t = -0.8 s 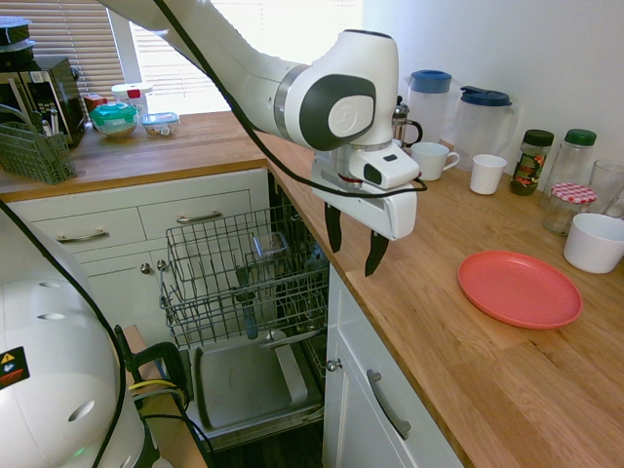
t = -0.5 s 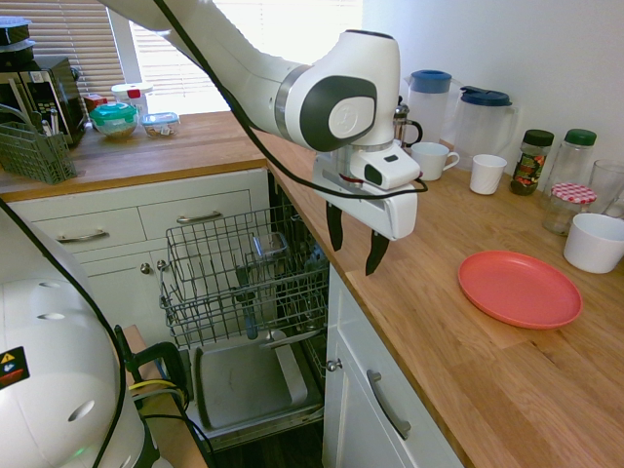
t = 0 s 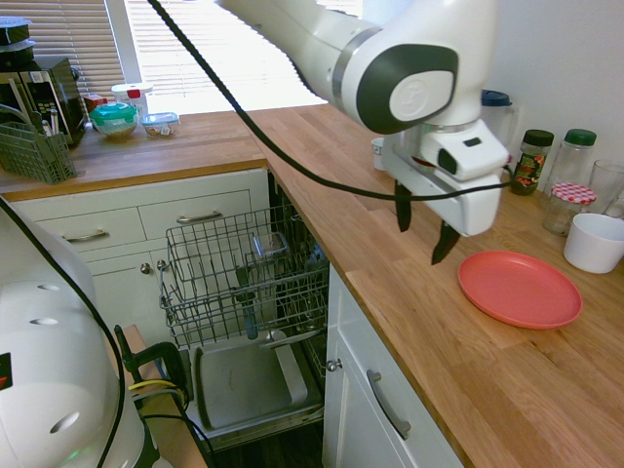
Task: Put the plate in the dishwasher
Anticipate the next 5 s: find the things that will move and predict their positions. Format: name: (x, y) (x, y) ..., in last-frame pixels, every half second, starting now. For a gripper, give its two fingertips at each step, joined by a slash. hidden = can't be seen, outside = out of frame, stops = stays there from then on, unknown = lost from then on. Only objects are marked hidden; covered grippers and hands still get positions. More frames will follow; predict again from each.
red plate: (520, 289) (520, 289) (520, 289) (520, 289) (520, 289) (519, 285) (519, 280) (500, 211) (440, 137) (335, 135) (303, 150)
gripper: (432, 260)/(402, 230) (529, 297)/(499, 256) (572, 335)/(542, 290) (566, 339)/(539, 292) (555, 338)/(534, 296) (546, 327)/(537, 307) (545, 318)/(544, 315) (571, 251)/(571, 251) (477, 111)/(477, 111) (363, 110)/(363, 110) (314, 130)/(314, 130)

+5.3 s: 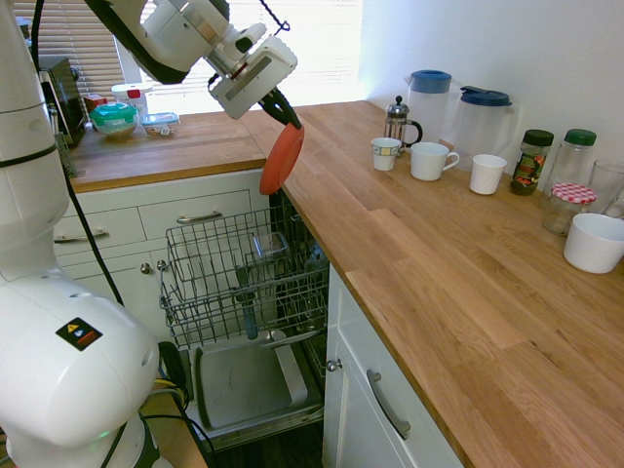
red plate: (282, 159) (232, 182) (214, 210) (217, 226) (218, 229) (213, 233) (205, 247) (198, 259) stops
gripper: (296, 126)/(296, 126) (238, 145)/(238, 145) (214, 174)/(214, 174) (219, 193)/(219, 193) (218, 195)/(218, 195) (213, 200)/(213, 200) (212, 210)/(212, 210) (211, 228)/(211, 228) (212, 228)/(212, 228) (213, 227)/(212, 230) (215, 224)/(208, 236)

